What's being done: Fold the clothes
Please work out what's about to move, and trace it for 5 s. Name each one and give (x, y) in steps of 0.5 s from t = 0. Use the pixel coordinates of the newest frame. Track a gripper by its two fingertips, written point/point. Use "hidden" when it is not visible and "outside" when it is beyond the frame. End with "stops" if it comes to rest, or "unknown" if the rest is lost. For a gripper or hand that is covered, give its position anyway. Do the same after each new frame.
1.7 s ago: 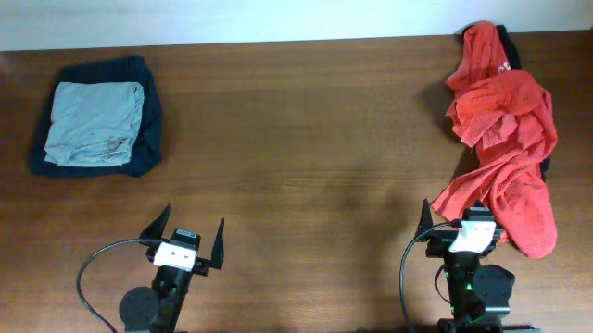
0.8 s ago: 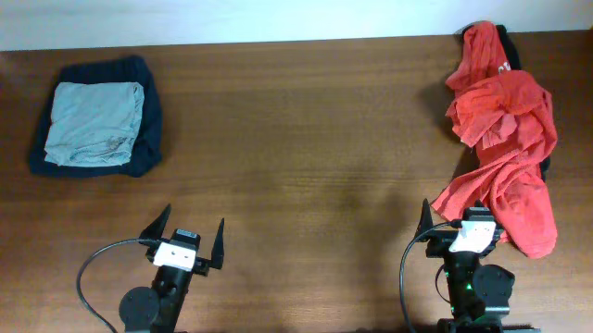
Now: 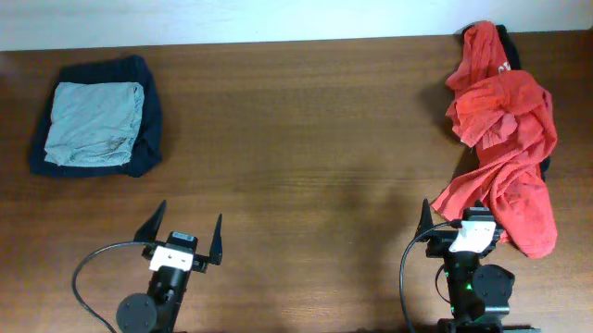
plain coral red T-shirt: (502, 162) (502, 162) (502, 162) (502, 162) (502, 162) (502, 162) (502, 162) (500, 155) (496, 142) (493, 130) (387, 123)
robot's left gripper: (165, 201)/(217, 214) (167, 185)/(220, 203) (192, 97)/(236, 126) (202, 75)/(242, 94) (204, 78)/(243, 95) (205, 98)/(242, 108) (203, 99)/(240, 108) (202, 98)/(240, 108) (201, 92)/(239, 102) (199, 72)/(238, 84) (177, 49)/(219, 60)
robot's right gripper: (428, 201)/(477, 202) (434, 194)/(488, 191) (446, 184)/(504, 181) (451, 125)/(511, 123) (467, 117)/(515, 130) (473, 118)/(511, 134) (478, 99)/(502, 109) (472, 109)/(485, 113) (490, 90)/(490, 91) (477, 10)/(477, 10) (381, 23)/(381, 23)

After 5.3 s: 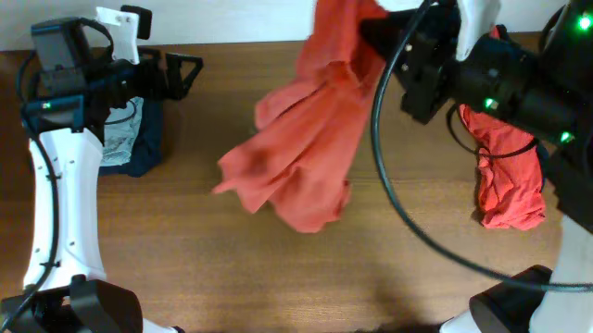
plain coral red T-shirt: (309, 120) (291, 179) (296, 185) (291, 173) (289, 173) (289, 175) (288, 177) (288, 177) (289, 177) (293, 172) (296, 167)
robot's left gripper: (161, 54)/(200, 61) (141, 52)/(180, 58) (112, 53)/(153, 56) (102, 62)/(142, 62) (123, 62)/(163, 64) (93, 67)/(139, 66) (77, 75)/(124, 71) stops
robot's right gripper: (360, 29)/(361, 29) (316, 96)/(317, 96) (270, 80)/(270, 80) (260, 56)/(261, 55) (280, 81)/(317, 68) (286, 143)/(325, 123) (283, 216)/(317, 192) (281, 250)/(303, 232) (301, 251)/(317, 237) (310, 235)/(311, 235) (346, 147)/(347, 147)

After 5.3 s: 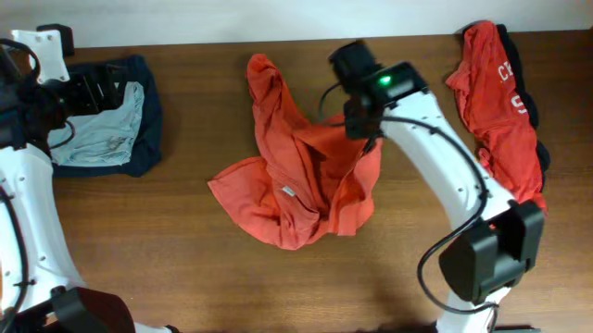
plain coral red T-shirt: (298, 165) (316, 154) (320, 152) (322, 152) (322, 151) (313, 113) (311, 83) (292, 110) (269, 150) (292, 163) (295, 144)
robot's left gripper: (82, 77)/(128, 73) (173, 56)/(213, 64) (218, 69)/(253, 76) (240, 72)/(266, 78) (252, 74)/(253, 74) outside outside outside outside outside outside
robot's right gripper: (377, 123)/(377, 123) (401, 100)/(402, 100) (398, 98)/(398, 98) (405, 97)/(405, 97) (407, 97)/(407, 97) (423, 81)/(423, 81) (465, 45)/(466, 45) (517, 45)/(518, 44) outside (562, 99)/(562, 99) (459, 54)/(459, 54)

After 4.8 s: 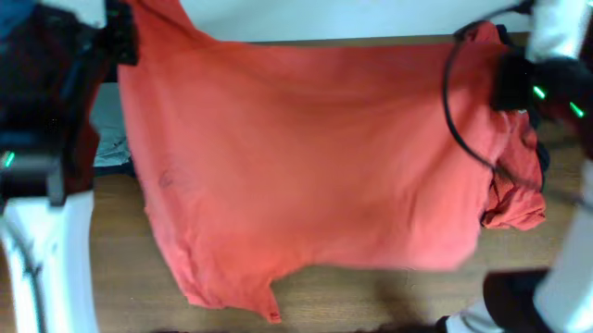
plain coral red T-shirt: (304, 157) (292, 140) (293, 145) stops
robot's left gripper: outside (169, 5)/(170, 5) (202, 23)/(202, 23) outside/(216, 7) (171, 26)/(218, 33) (145, 67)/(202, 73) (145, 135)/(198, 122) (176, 208)/(219, 190) (184, 251)/(223, 234) (208, 246)/(212, 243) (191, 256)/(213, 247)
robot's right gripper: (497, 62)/(498, 62) (423, 53)/(423, 53) (394, 56)/(394, 56) (388, 32)/(425, 36) (431, 24)/(481, 31) (466, 44)/(528, 53) (469, 145)/(532, 157) (428, 173)/(475, 188) (436, 181)/(473, 200) (441, 181)/(459, 190) (440, 180)/(460, 190)

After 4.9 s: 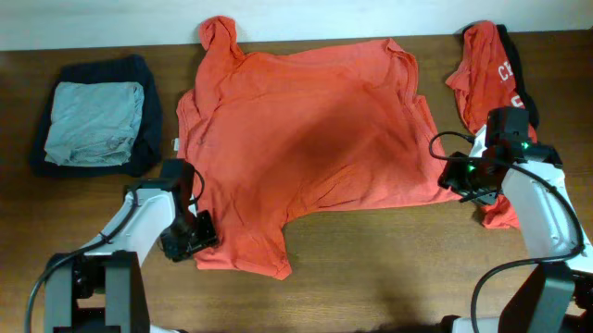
plain coral red T-shirt: (296, 144) (296, 144) (296, 144) (296, 140) (296, 140) (298, 142) (298, 148) (296, 154) (296, 162) (296, 168) (299, 159)
robot's left gripper: (193, 257)/(214, 247) (193, 247)/(203, 242) (196, 235)/(196, 235) (176, 202)/(176, 202) (172, 202)/(172, 202) (172, 203)/(172, 203) (162, 212)/(162, 212) (152, 218)/(152, 218) (144, 216)/(144, 216) (134, 210)/(134, 210) (137, 189)/(137, 189)
robot's right gripper: (440, 180)/(460, 190) (440, 179)/(460, 189) (440, 179)/(460, 189) (432, 184)/(451, 194) (439, 194)/(453, 200) (447, 209)/(447, 209) (465, 207)/(465, 207) (466, 211)/(466, 211) (476, 214)/(477, 215) (484, 219)/(484, 219) (481, 202)/(481, 202)

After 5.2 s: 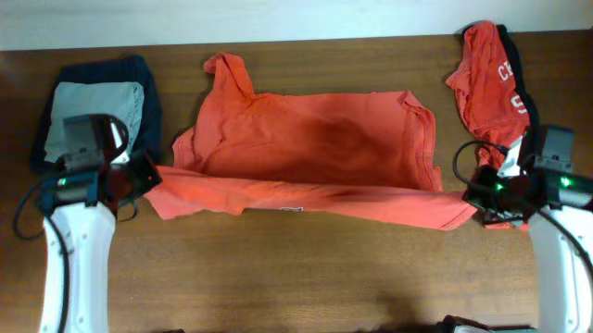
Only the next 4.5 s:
robot's left gripper: (143, 176)/(143, 176) (184, 156)/(184, 156) (178, 141)/(178, 141) (174, 141)/(174, 141) (174, 149)/(174, 149) (173, 143)/(173, 143) (158, 145)/(185, 135) (153, 79)/(181, 73) (210, 51)/(238, 55) (219, 30)/(246, 35)
robot's right gripper: (474, 194)/(475, 195) (450, 179)/(451, 179) (446, 178)/(447, 178) (448, 167)/(448, 167) (447, 172)/(447, 172) (449, 164)/(449, 164) (439, 161)/(460, 170) (442, 113)/(470, 118) (410, 117)/(438, 117) (408, 121)/(437, 121)

